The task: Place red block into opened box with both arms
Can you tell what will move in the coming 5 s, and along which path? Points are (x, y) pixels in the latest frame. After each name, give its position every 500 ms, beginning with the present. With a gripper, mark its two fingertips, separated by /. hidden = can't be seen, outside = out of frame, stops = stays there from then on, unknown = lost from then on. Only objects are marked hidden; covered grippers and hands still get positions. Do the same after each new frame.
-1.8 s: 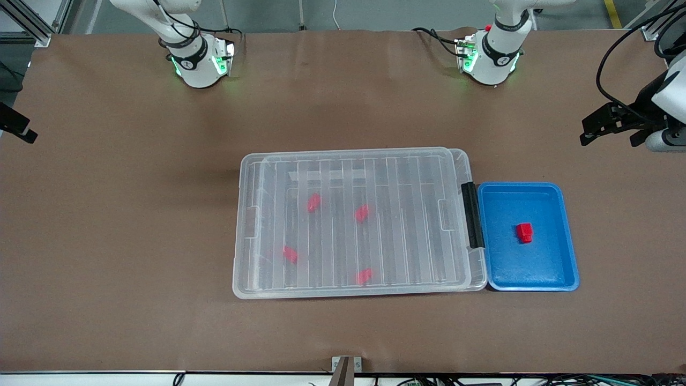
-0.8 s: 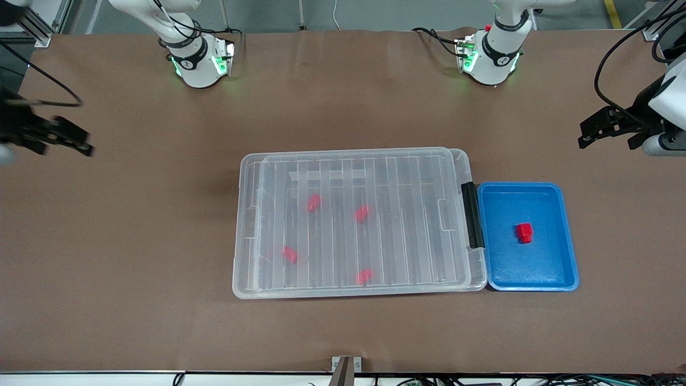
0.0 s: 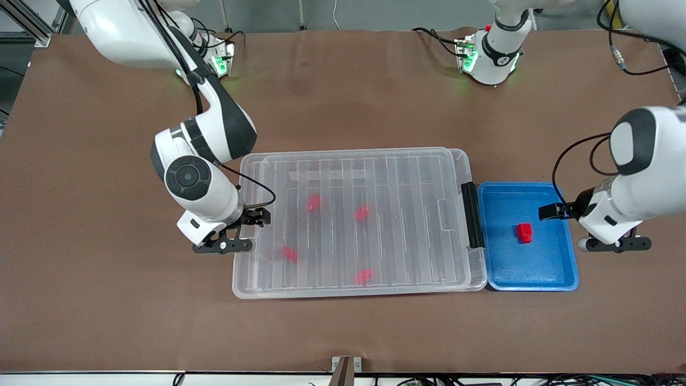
clear plastic lid: (353, 222) (353, 222) (344, 223) (323, 224) (302, 226) stops
red block: (524, 233) (524, 233) (524, 233) (528, 235) (531, 237) (555, 234) (502, 223) hidden hidden hidden hidden
robot's left gripper: (541, 217)/(576, 216) (527, 240)/(557, 233) (517, 236)/(544, 228) (513, 229)/(537, 223) (520, 231)/(530, 228) (549, 231)/(561, 230) (494, 215)/(507, 215) (437, 211)/(449, 212) (421, 224)/(432, 225) (418, 227)/(434, 229) (423, 231)/(454, 234)
robot's right gripper: (228, 225)/(262, 224) (229, 229)/(263, 227) (223, 233)/(257, 228) (184, 240)/(218, 233) (151, 243)/(186, 233) (160, 240)/(194, 231) (146, 247)/(179, 239) (140, 250)/(174, 241) (77, 214)/(116, 217) outside/(34, 153) outside/(39, 152)

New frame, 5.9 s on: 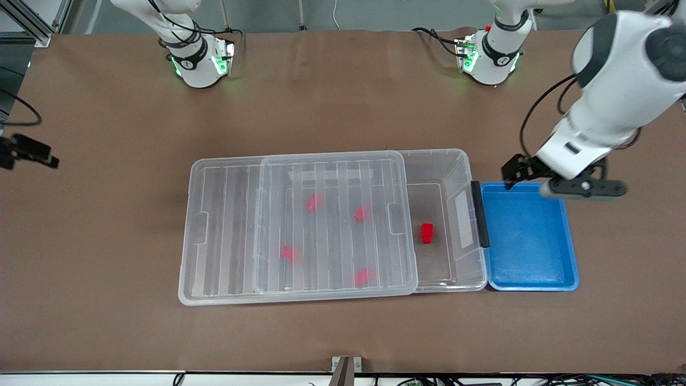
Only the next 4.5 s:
clear plastic lid: (299, 226) (299, 226) (299, 226) (315, 227) (331, 228) (348, 228) (357, 229) stops
robot's left gripper: (506, 187)/(547, 189) (576, 150)/(622, 150) (574, 154)/(618, 153) (597, 158)/(643, 156) (592, 157)/(637, 155) (589, 156)/(633, 154) (584, 151)/(630, 152) stops
robot's right gripper: (16, 164)/(56, 163) (126, 228)/(134, 225) (182, 223)/(182, 223) (201, 219)/(201, 218) (225, 214)/(226, 214) (242, 213)/(242, 213) (250, 211)/(250, 211) (218, 221)/(219, 221) (113, 202)/(133, 205) outside/(30, 150)

